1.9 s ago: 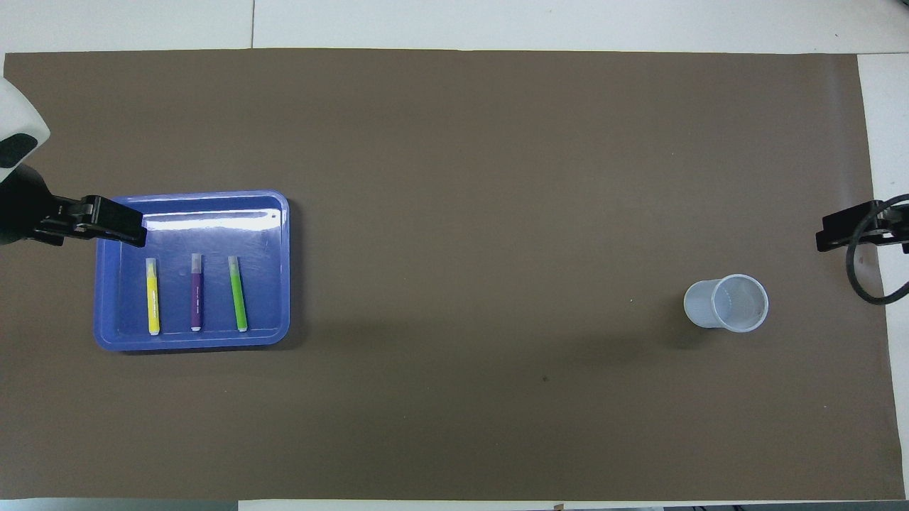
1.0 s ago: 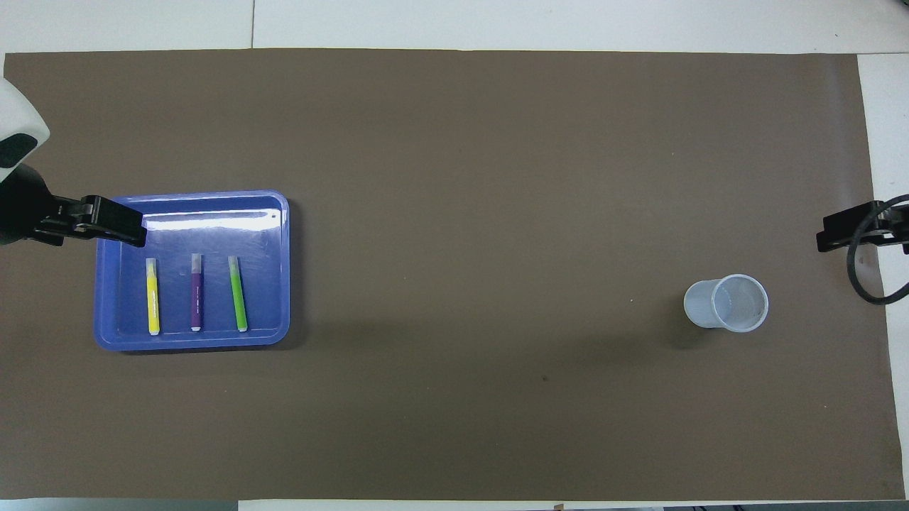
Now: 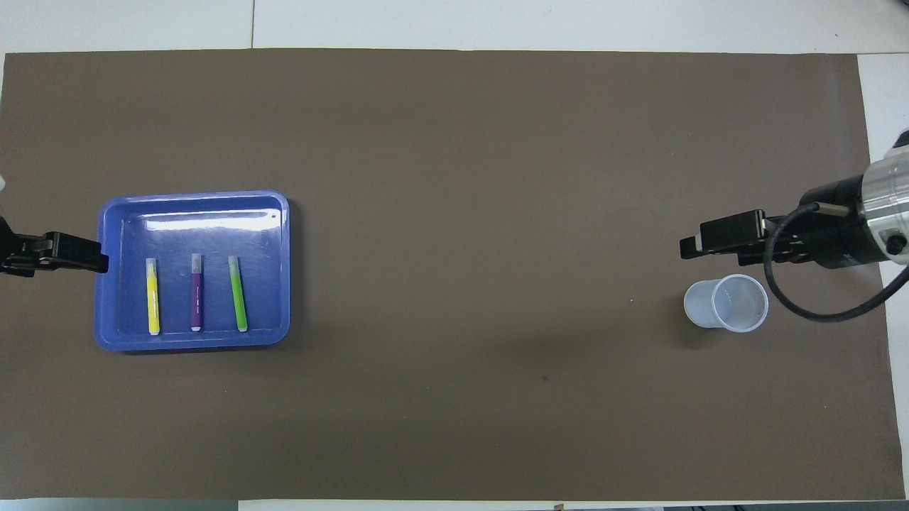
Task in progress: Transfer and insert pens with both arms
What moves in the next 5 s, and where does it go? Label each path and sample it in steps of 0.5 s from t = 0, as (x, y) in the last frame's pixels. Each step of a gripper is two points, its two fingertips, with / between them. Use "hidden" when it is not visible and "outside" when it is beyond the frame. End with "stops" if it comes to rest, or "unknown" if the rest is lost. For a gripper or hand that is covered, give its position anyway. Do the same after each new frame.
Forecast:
yellow pen: (152, 297) (152, 297) (152, 297) (152, 297) (152, 297) (152, 297) (149, 297) (148, 286) (174, 277) (254, 275) (332, 268)
robot's left gripper: (101, 262)/(32, 267) (126, 290)/(70, 291) (157, 299)/(109, 298) (168, 292)/(123, 291) (169, 290)/(131, 289) (160, 286)/(140, 286) (154, 286)/(145, 285) (153, 279)/(144, 278) (163, 262)/(154, 264) (253, 256)/(245, 263) (321, 257)/(316, 268)
robot's right gripper: (739, 256)/(685, 249) (636, 279)/(594, 262) (573, 288)/(541, 265) (552, 283)/(520, 259) (553, 282)/(521, 258) (553, 282)/(521, 258) (553, 282)/(521, 258) (553, 281)/(521, 257) (553, 280)/(520, 256) (544, 282)/(510, 259) (517, 282)/(479, 263)

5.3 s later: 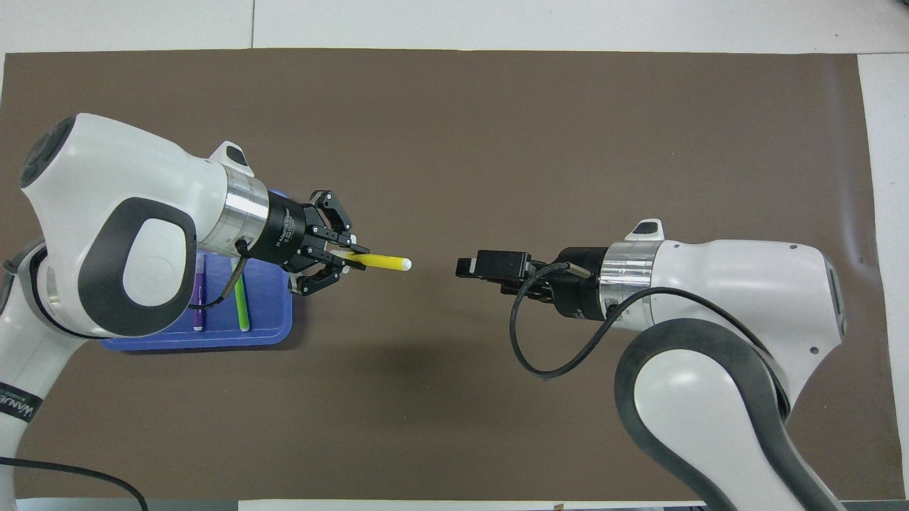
yellow pen: (374, 260) (414, 262) (425, 266) (425, 267) (425, 266) (429, 261) (437, 245) (519, 253) (636, 267) (730, 273) (747, 284)
robot's left gripper: (364, 251)/(361, 262) (405, 254)/(404, 266) (415, 258)/(414, 270) (416, 259)/(415, 271) (417, 259)/(416, 270) (416, 258)/(415, 269) (423, 239)/(418, 295) (393, 223)/(381, 286) (313, 225)/(283, 278) (234, 236)/(185, 264) (205, 263)/(154, 264)
robot's right gripper: (499, 284)/(459, 268) (475, 282)/(433, 265) (471, 282)/(429, 264) (460, 274)/(434, 262) (453, 271)/(438, 264) (448, 268)/(441, 264) (465, 251)/(458, 246) (522, 251)/(514, 249) (674, 259)/(664, 262) (752, 261)/(741, 268) (765, 278)/(756, 284)

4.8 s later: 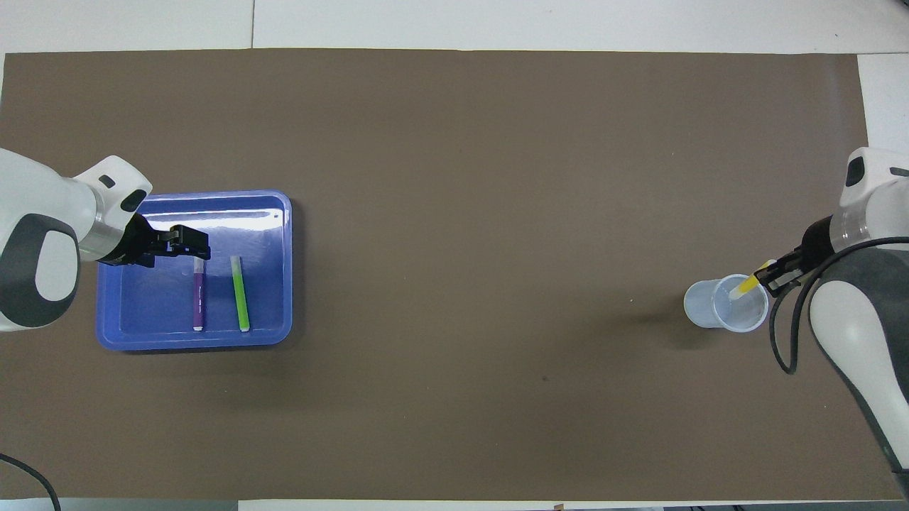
yellow pen: (751, 281) (738, 289) (729, 294) (727, 295) (727, 295) (727, 295) (727, 295) (727, 295) hidden hidden hidden
purple pen: (197, 292) (197, 292) (197, 292) (197, 292) (196, 292) (192, 292) (189, 290) (179, 284) (208, 278) (314, 264) (399, 271)
robot's left gripper: (204, 252)/(152, 259) (205, 272)/(156, 267) (213, 275)/(167, 269) (212, 279)/(172, 272) (203, 276)/(180, 273) (198, 274)/(189, 273) (197, 272)/(188, 271) (187, 265)/(178, 264) (207, 253)/(198, 256) (304, 245)/(298, 255) (381, 258)/(378, 270)
robot's right gripper: (770, 271)/(760, 277) (760, 284)/(751, 289) (776, 272)/(735, 297) (747, 261)/(698, 277) (640, 270)/(596, 258) (590, 277)/(547, 249) (560, 272)/(524, 235) (529, 277)/(498, 235) (500, 279)/(468, 240) (501, 271)/(469, 237) (480, 286)/(444, 256)

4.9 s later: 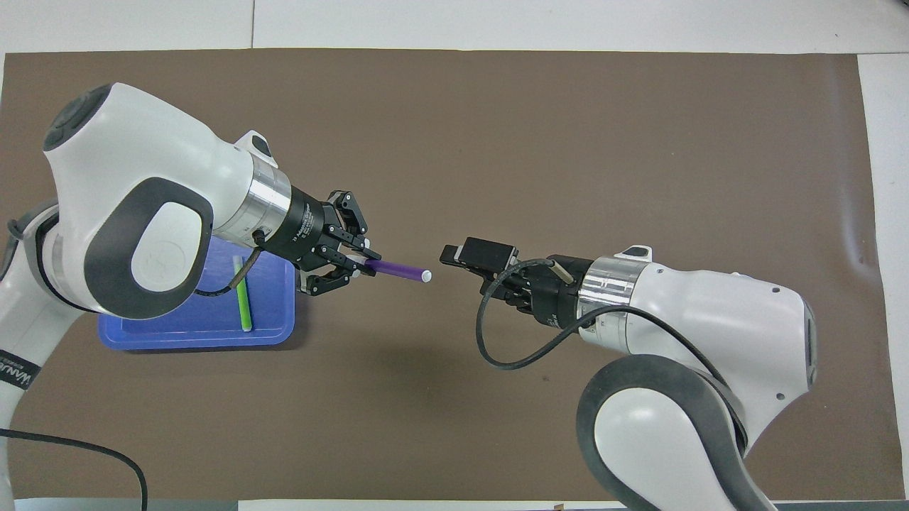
purple pen: (392, 270) (431, 276) (436, 278) (432, 273) (432, 273) (504, 279) (630, 289) (711, 295) (726, 300) (729, 296) (726, 292)
robot's left gripper: (371, 256)/(367, 268) (411, 266)/(409, 277) (416, 266)/(413, 278) (414, 264)/(411, 275) (415, 262)/(411, 277) (418, 251)/(408, 289) (406, 227)/(387, 289) (291, 218)/(251, 262) (234, 251)/(181, 260) (254, 273)/(205, 274) (260, 280)/(216, 280)
robot's right gripper: (481, 284)/(445, 255) (477, 285)/(442, 256) (464, 284)/(436, 263) (452, 278)/(441, 270) (451, 277)/(443, 272) (482, 286)/(474, 282) (657, 282)/(647, 284) (740, 288)/(729, 294) (762, 292)/(753, 298) (755, 295)/(741, 303) (778, 278)/(729, 308)

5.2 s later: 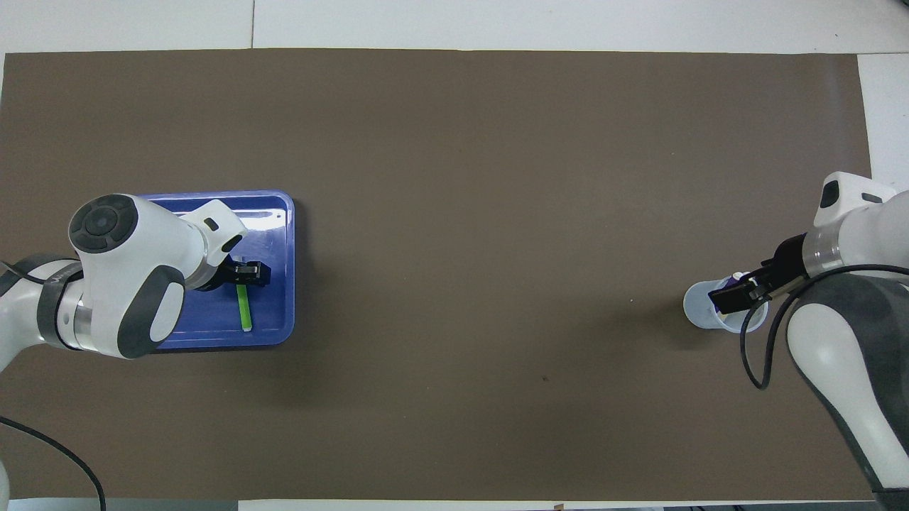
green pen: (241, 294) (241, 294) (241, 293) (232, 289) (219, 281) (290, 275) (389, 270) (435, 270) (445, 271) stops
robot's left gripper: (260, 279)/(219, 279) (255, 278)/(228, 278) (246, 278)/(237, 278) (240, 274)/(231, 275) (210, 260)/(200, 261) (281, 253)/(273, 261) (378, 254)/(375, 265) (418, 260)/(417, 271) (432, 264)/(430, 275) stops
robot's right gripper: (760, 267)/(711, 296) (660, 275)/(615, 275) (623, 283)/(581, 271) (601, 281)/(566, 259) (557, 285)/(522, 260) (551, 284)/(517, 258) (507, 289)/(467, 264) (496, 277)/(461, 254) (480, 276)/(454, 259) (475, 273)/(456, 262) (470, 270)/(462, 265)

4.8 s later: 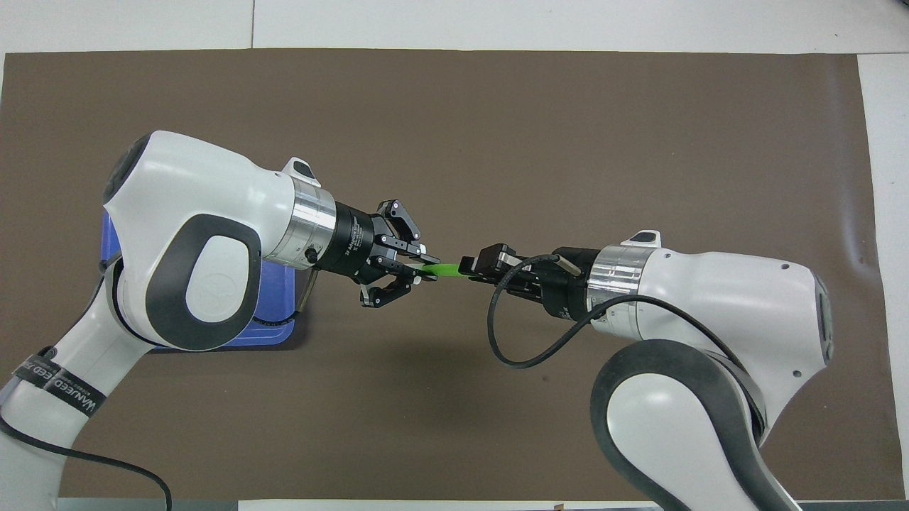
green pen: (447, 270) (447, 272) (570, 287) (676, 298) (729, 296) (748, 302) (738, 307) (724, 314) stops
robot's left gripper: (432, 261)/(430, 272) (437, 249)/(430, 289) (388, 224)/(371, 287) (351, 239)/(312, 286) (346, 230)/(305, 276) (295, 221)/(242, 255) (181, 272)/(104, 280) (185, 265)/(109, 262) (180, 258)/(103, 253) (175, 257)/(96, 253) (174, 255)/(95, 251)
robot's right gripper: (470, 270)/(462, 265) (473, 271)/(466, 266) (561, 288)/(552, 286) (710, 288)/(699, 292) (777, 286)/(767, 292) (770, 291)/(760, 297) (766, 300)/(747, 309) (827, 257)/(768, 285) (894, 260)/(819, 275) (888, 249)/(814, 259) (896, 244)/(820, 252)

